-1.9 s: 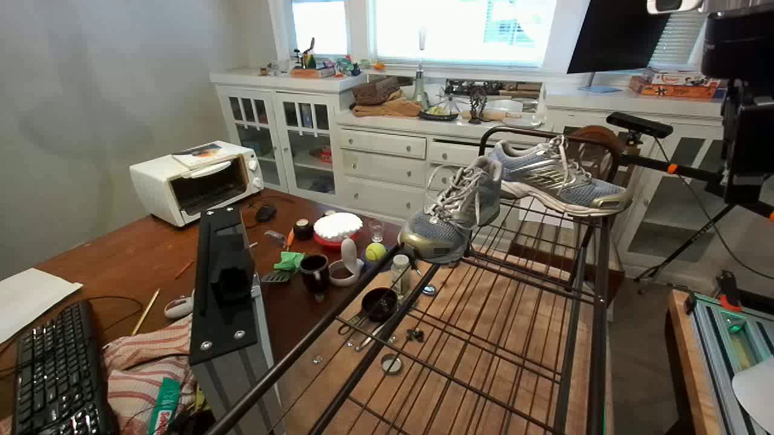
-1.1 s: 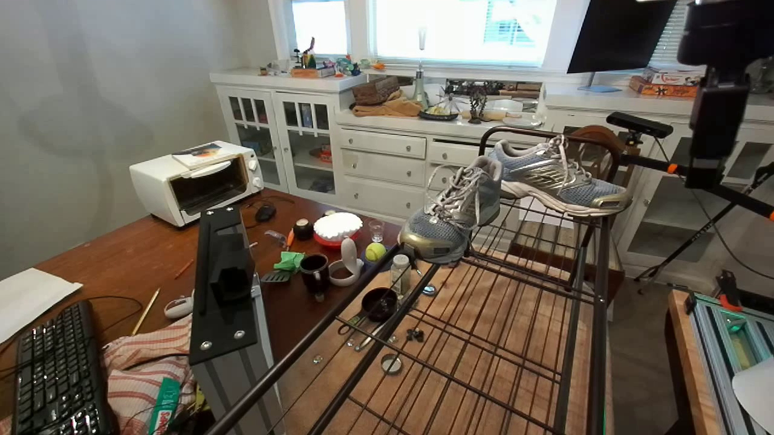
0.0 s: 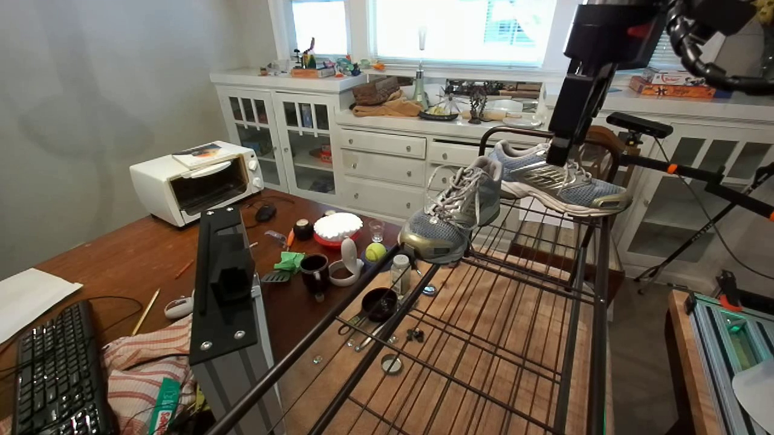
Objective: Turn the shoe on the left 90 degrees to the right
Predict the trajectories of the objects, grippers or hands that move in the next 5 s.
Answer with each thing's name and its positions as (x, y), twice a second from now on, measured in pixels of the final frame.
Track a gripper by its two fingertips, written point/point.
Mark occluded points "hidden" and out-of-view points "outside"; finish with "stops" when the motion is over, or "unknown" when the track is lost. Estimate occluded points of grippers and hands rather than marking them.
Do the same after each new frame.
gripper: (573, 144)/(556, 165) (568, 142)/(550, 161) (519, 141)/(503, 156) (490, 158)/(476, 174) (480, 165)/(469, 181) (476, 168)/(466, 185) (475, 168)/(465, 185) (475, 169)/(464, 186) (475, 170)/(464, 186) (474, 171)/(462, 185) (472, 176)/(460, 190)

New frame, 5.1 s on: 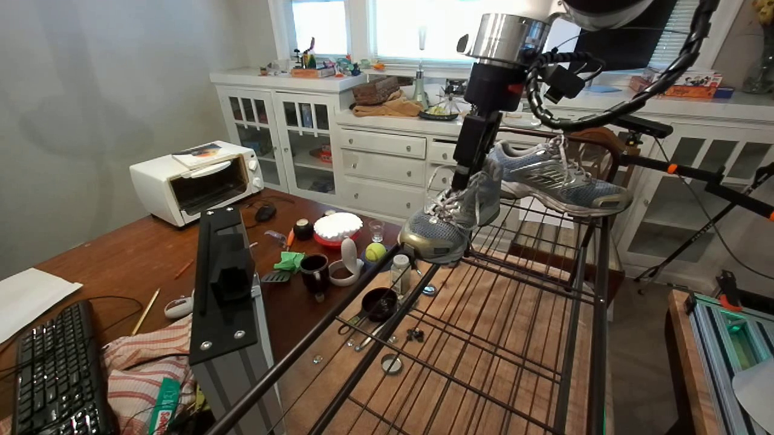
blue and silver running shoe: (453, 213) (453, 213) (453, 213) (453, 213) (452, 213) (459, 214) (485, 208) (505, 204) (511, 203) stops
gripper: (472, 175)/(460, 190) (476, 173)/(461, 191) (472, 176)/(457, 193) (467, 189)/(453, 204) (457, 193)/(452, 199) (457, 193)/(455, 197) (491, 187)/(492, 191) (509, 181)/(514, 184) (522, 186)/(530, 188) (522, 184)/(531, 186) (516, 181)/(537, 185)

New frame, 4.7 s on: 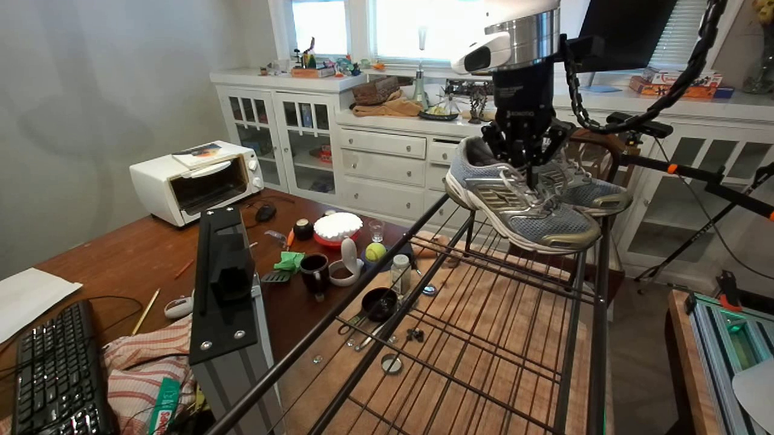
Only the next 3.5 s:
gripper: (522, 183)/(531, 185) (507, 174)/(543, 181) (505, 152)/(545, 170) (523, 140)/(541, 164) (551, 134)/(544, 158) (582, 123)/(553, 144) (597, 113)/(561, 133) (574, 107)/(550, 125)

